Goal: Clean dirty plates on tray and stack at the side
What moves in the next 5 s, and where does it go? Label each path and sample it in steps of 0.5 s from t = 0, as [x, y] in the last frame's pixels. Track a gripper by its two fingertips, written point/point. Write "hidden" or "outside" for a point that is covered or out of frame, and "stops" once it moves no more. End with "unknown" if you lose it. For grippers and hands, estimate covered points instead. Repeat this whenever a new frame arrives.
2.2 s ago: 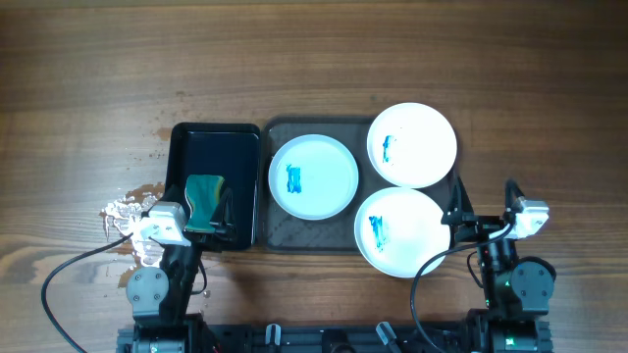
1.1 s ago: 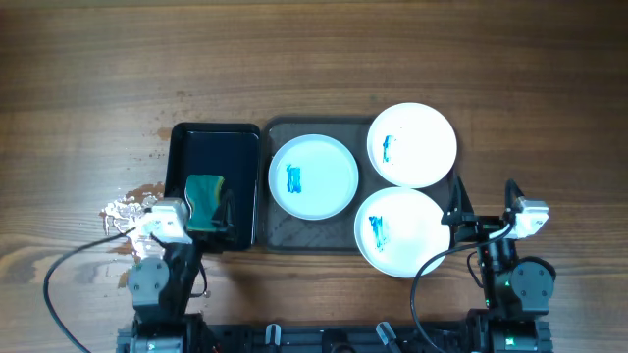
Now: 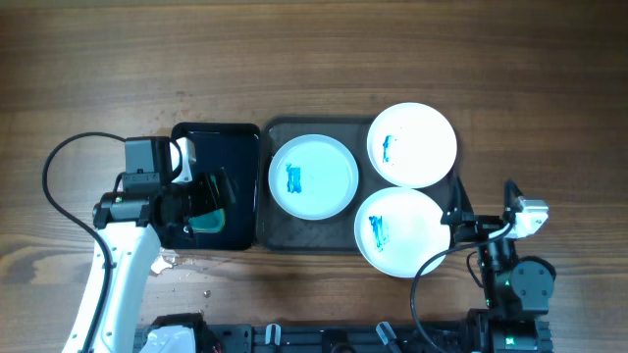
green and yellow sponge: [204, 203] [204, 203] [204, 203] [205, 204] [206, 203] [209, 200] [211, 189] [213, 179] [236, 173] [274, 170] [297, 180]
light blue plate: [313, 176] [313, 176] [313, 176] [313, 176] [313, 176] [313, 177] [311, 180] [310, 183] [309, 186] stops
robot's left gripper: [191, 200]/[234, 185] [193, 199]/[234, 180] [177, 190]/[222, 176] [183, 190]/[218, 185] [201, 204]/[213, 202] [212, 199]/[212, 199] [212, 172]/[212, 172] [212, 173]/[212, 173] [201, 161]/[201, 161] [255, 162]/[255, 162] [315, 189]/[315, 189]
robot's right gripper: [456, 178]/[504, 180] [420, 163]/[460, 170] [381, 163]/[423, 168] [383, 161]/[425, 165] [384, 163]/[426, 168] [384, 166]/[426, 170] [382, 157]/[395, 157] [343, 182]/[357, 184] [351, 186]/[351, 186] stops

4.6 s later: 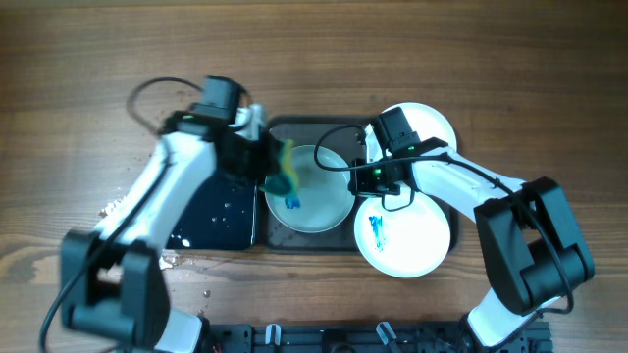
green and yellow sponge: [282, 170] [301, 183] [321, 196] [329, 207] [297, 203] [281, 188] [245, 191] [208, 194] stops
light blue plate: [310, 188] [311, 190] [313, 192] [312, 194] [307, 195] [309, 193] [311, 192] [313, 190] [327, 161] [286, 158] [235, 159]
robot's left gripper: [275, 167]/[275, 167] [300, 192]/[300, 192] [278, 194]/[278, 194] [341, 207]/[341, 207] [278, 196]/[278, 196] [287, 174]/[287, 174] [203, 191]/[208, 189] [168, 181]/[216, 159] [143, 184]/[188, 153] [142, 185]/[186, 155] [87, 206]/[117, 160]
robot's right gripper: [351, 188]/[351, 188] [351, 192]/[351, 192] [350, 193]/[351, 193] [354, 192]/[355, 192] [348, 195]/[349, 195] [351, 194]/[351, 194] [351, 194]/[351, 194] [355, 186]/[356, 186] [379, 146]/[380, 146] [333, 146]/[333, 146] [277, 132]/[277, 132]

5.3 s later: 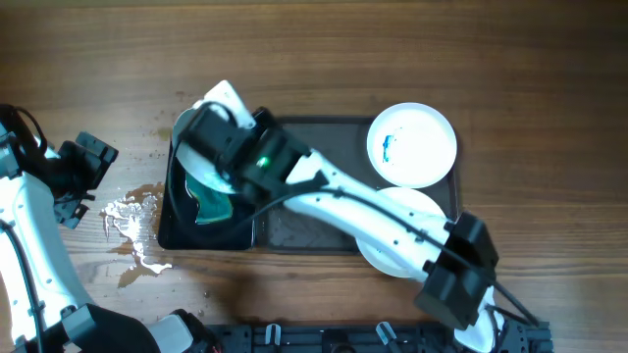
light blue plate: [216, 150] [212, 134] [214, 134] [294, 99] [381, 93] [480, 129] [540, 150] stops
pinkish white plate: [412, 145] [412, 145] [412, 145] [412, 145] [412, 145] [412, 145] [412, 145] [412, 145] [411, 145] [401, 145] [384, 146]
robot's left gripper: [87, 203]/[115, 157] [87, 203]/[115, 157] [87, 203]/[115, 157] [90, 202]/[117, 156] [171, 173]/[209, 143] [180, 170]/[220, 142] [180, 172]/[222, 150] [180, 172]/[222, 151] [180, 173]/[222, 151] [180, 176]/[223, 154] [185, 174]/[217, 158]
robot's right gripper: [254, 124]/[255, 123] [223, 109]/[224, 108] [218, 111]/[218, 111] [257, 135]/[257, 135] [522, 100]/[522, 101] [561, 171]/[567, 185] [453, 146]/[468, 155] [438, 155]/[453, 163] [452, 140]/[470, 147] [441, 146]/[454, 150] [419, 158]/[419, 158]

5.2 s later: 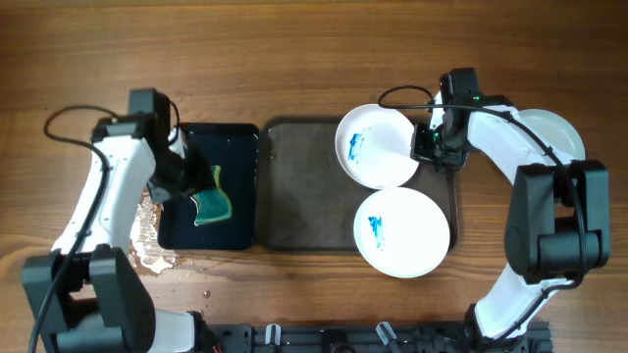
green and yellow sponge: [208, 194] [210, 195] [206, 175] [198, 142] [209, 147] [285, 169] [296, 184] [284, 189] [287, 190] [304, 194] [307, 192]
pinkish white plate: [378, 146] [378, 146] [377, 147] [363, 157] [335, 176] [323, 178] [310, 181] [307, 184] [311, 187] [317, 190] [320, 188]
robot's left gripper: [187, 197]/[213, 185] [202, 202]/[217, 194] [192, 181]/[192, 181] [195, 153]/[195, 153] [201, 158]/[201, 158] [296, 161]/[296, 161] [298, 186]/[298, 186] [310, 188]/[310, 188] [313, 173]/[313, 173] [289, 196]/[289, 196] [319, 199]/[319, 199]
robot's right gripper: [417, 158]/[418, 158] [417, 158]/[418, 158] [417, 159]/[417, 160] [415, 161]/[416, 161] [374, 169]/[375, 169] [361, 168]/[361, 167] [354, 176]/[355, 176] [360, 175]/[360, 175] stops

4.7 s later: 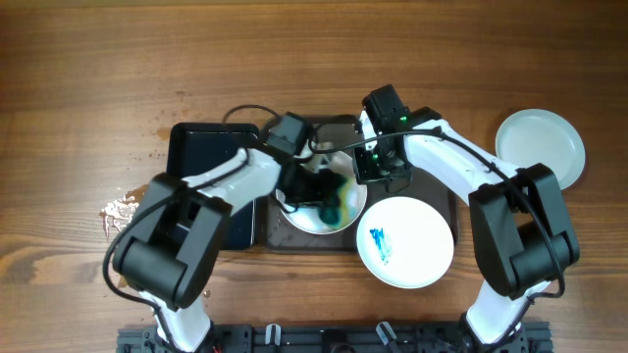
green and yellow sponge: [335, 200] [297, 183] [296, 158] [302, 162] [311, 187] [294, 195] [259, 192] [225, 188] stops
pinkish white plate: [322, 191] [319, 183] [317, 174] [318, 182] [320, 189] [321, 192] [320, 192] [320, 191] [323, 174] [307, 141] [238, 149]
robot's left gripper: [337, 203]/[337, 203] [287, 188]/[287, 188] [323, 154]/[324, 154] [286, 165]/[286, 165] [331, 208]/[331, 208] [291, 184]/[291, 184] [222, 179]/[222, 179] [199, 187]/[244, 172] [156, 172]/[205, 148] [115, 183]/[158, 147] [114, 183]/[157, 147]
robot's right gripper: [362, 178]/[362, 178] [361, 179]/[361, 179] [362, 180]/[362, 180] [360, 181]/[361, 181] [362, 182]/[363, 182] [362, 183]/[363, 183] [362, 182]/[363, 182] [362, 182]/[363, 182] [364, 154]/[364, 154] [350, 120]/[350, 120] [263, 118]/[264, 118]

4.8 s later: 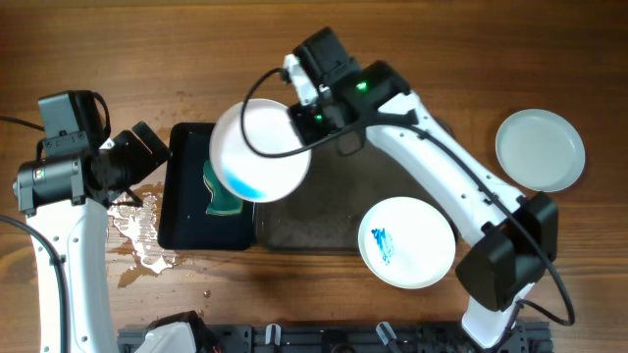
pinkish white plate: [260, 150] [205, 147] [213, 123] [227, 151] [352, 108] [519, 147] [545, 153] [541, 149] stops
white plate with blue smear: [406, 242] [406, 242] [406, 242] [406, 242] [406, 242] [406, 242] [406, 242] [406, 242] [404, 240] [393, 228] [377, 209]
robot's left gripper: [115, 183]/[158, 147] [85, 198]/[122, 154] [82, 197]/[117, 152] [83, 197]/[116, 151] [101, 198]/[132, 154] [150, 173]/[189, 140] [154, 172]/[194, 140] stops
robot's right gripper: [298, 124]/[299, 124] [236, 117]/[236, 117] [215, 92]/[215, 91] [198, 115]/[198, 115] [369, 85]/[369, 85] [575, 177]/[575, 177] [530, 151]/[537, 160] [453, 192]/[463, 197] [427, 268]/[441, 280] [418, 240]/[418, 240] [396, 208]/[397, 208]

